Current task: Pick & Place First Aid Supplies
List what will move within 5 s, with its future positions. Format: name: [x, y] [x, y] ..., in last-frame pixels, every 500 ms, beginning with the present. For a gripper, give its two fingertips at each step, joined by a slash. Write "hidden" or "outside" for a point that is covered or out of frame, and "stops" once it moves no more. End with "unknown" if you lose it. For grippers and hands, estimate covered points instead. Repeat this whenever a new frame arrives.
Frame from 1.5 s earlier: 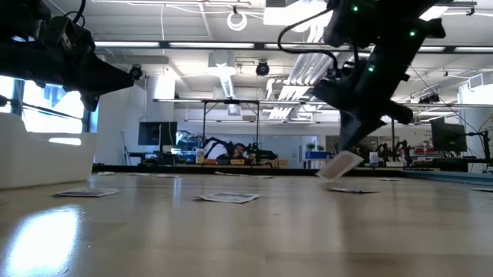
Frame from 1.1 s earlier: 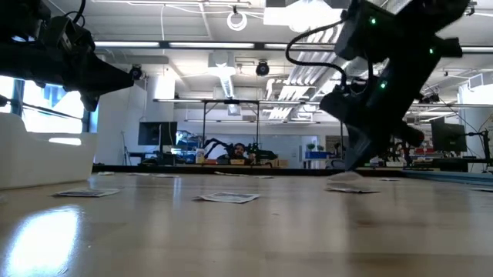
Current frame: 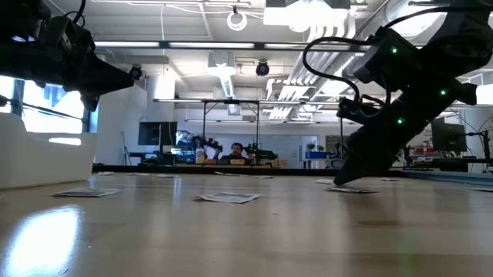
beige bandage packet: [332, 182] [327, 182] [321, 182] [360, 159] [414, 127] hidden hidden hidden hidden hidden hidden
robot's right gripper: [336, 187]/[340, 184] [329, 192]/[333, 189] [332, 197]/[334, 197] [338, 176]/[338, 176] [470, 81]/[470, 81] outside outside outside [354, 84]/[354, 88] [342, 170]/[343, 168] [348, 200]/[348, 198]

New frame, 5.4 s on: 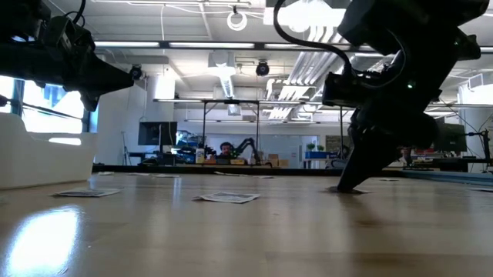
white printed wipe packet: [347, 190] [283, 133] [218, 43] [207, 29] [204, 14] [209, 1] [206, 3] [198, 14] [196, 16] [189, 20] [155, 38]
robot's left gripper: [133, 83]/[132, 79] [133, 83]/[132, 79] [134, 73]/[133, 68] [132, 35]/[127, 30] [172, 37]/[163, 29] [227, 12]/outside outside [197, 15]/[197, 14] [208, 19]/[208, 19] [198, 7]/[198, 7] [169, 40]/[169, 40]
robot's right gripper: [347, 205]/[347, 204] [282, 126]/[282, 126] [217, 30]/[217, 31] [205, 15]/[205, 16] outside outside outside [213, 10]/[213, 16] [199, 4]/[203, 9] [204, 3]/[210, 6] outside

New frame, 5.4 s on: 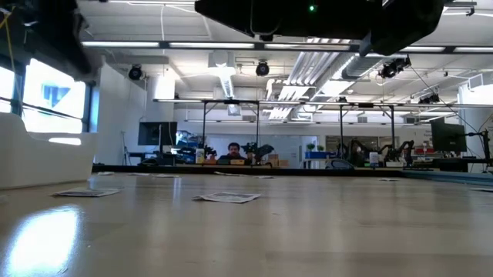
white printed wipe packet: [83, 70] [50, 103] [41, 130] hidden hidden hidden hidden hidden hidden hidden hidden
white printed wipe packet: [227, 198] [227, 198] [227, 198] [227, 198] [227, 198] [227, 198] [226, 198] [223, 198] [218, 196] [213, 194] [209, 157]
robot's left gripper: [91, 72]/[91, 72] [43, 112]/[43, 112] [44, 146]/[44, 146] [45, 146]/[44, 152] [56, 141]/[54, 146] [58, 143]/[55, 146] [55, 129]/[48, 128] [100, 118]/[100, 117] [160, 87]/[165, 81] [173, 111]/[177, 108] [187, 125]/[186, 124]
robot's right gripper: [197, 4]/[202, 8] [196, 17]/[201, 22] [196, 18]/[200, 24] [201, 20]/[208, 29] [241, 21]/[243, 28] [256, 58]/[255, 68] [214, 156]/[216, 154] [218, 198]/[218, 195] [216, 196]/[217, 195] [207, 189]/[208, 189] [206, 161]/[206, 161]

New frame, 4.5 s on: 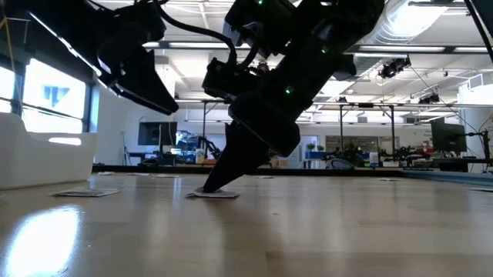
white printed wipe packet: [213, 194] [209, 157] [207, 135] [209, 130] [211, 124] [215, 134] [216, 152] [207, 184] [206, 188] [210, 190] [205, 181]
robot's left gripper: [173, 111]/[177, 108] [187, 125]/[186, 124] [196, 119]/[191, 110] [200, 133]/[197, 127] [194, 142]/[194, 142] [196, 140]/[196, 140] [193, 144]/[193, 144] [188, 148]/[188, 148] [188, 178]/[186, 179] [198, 189]/[193, 192] [201, 188]/[200, 188]
robot's right gripper: [207, 189]/[208, 189] [206, 161]/[206, 161] [207, 115]/[207, 115] [197, 103]/[197, 103] [214, 91]/[216, 90] [211, 88]/[215, 84] [235, 114]/[237, 112] [224, 159]/[230, 155] [220, 172]/[224, 165] stops

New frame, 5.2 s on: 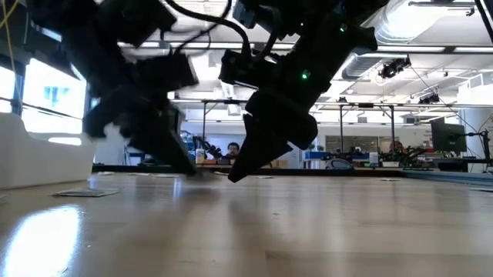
white printed wipe packet: [86, 192] [86, 192] [86, 192] [86, 192] [86, 192] [86, 192] [86, 192] [106, 190] [114, 177] [111, 138] hidden
robot's left gripper: [193, 169]/[193, 169] [115, 106]/[115, 106] [56, 138]/[56, 138] [60, 144]/[62, 146] [134, 87]/[130, 81] [132, 158]/[128, 159] [121, 178]/[112, 179] [130, 192]/[122, 193] [130, 192]/[129, 192] [132, 144]/[132, 144] [88, 130]/[89, 130]
robot's right gripper: [230, 177]/[233, 170] [233, 179]/[237, 172] [221, 173]/[226, 167] [216, 168]/[221, 164] [211, 165]/[217, 160] [208, 162]/[213, 157] stops

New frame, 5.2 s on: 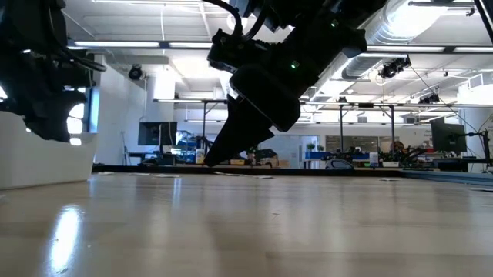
flat white packet: hidden hidden hidden hidden hidden hidden hidden [343, 209] [285, 192] [274, 189] [268, 189]
robot's left gripper: [72, 147]/[72, 147] [73, 146]/[76, 147] [106, 113]/[109, 113] [150, 76]/[151, 76] [151, 74]/[151, 75] [151, 74]/[152, 74] [151, 74]/[152, 75] [150, 81]/[150, 80] [172, 106]/[173, 106] [200, 113]/[200, 113] [209, 137]/[210, 137]
robot's right gripper: [206, 161]/[211, 158] [206, 162]/[211, 160] [232, 103]/[233, 111] outside/[489, 123] outside outside outside [326, 204]/[334, 210] [271, 186]/[276, 181] [286, 163]/[290, 156] [273, 189]/[277, 179]

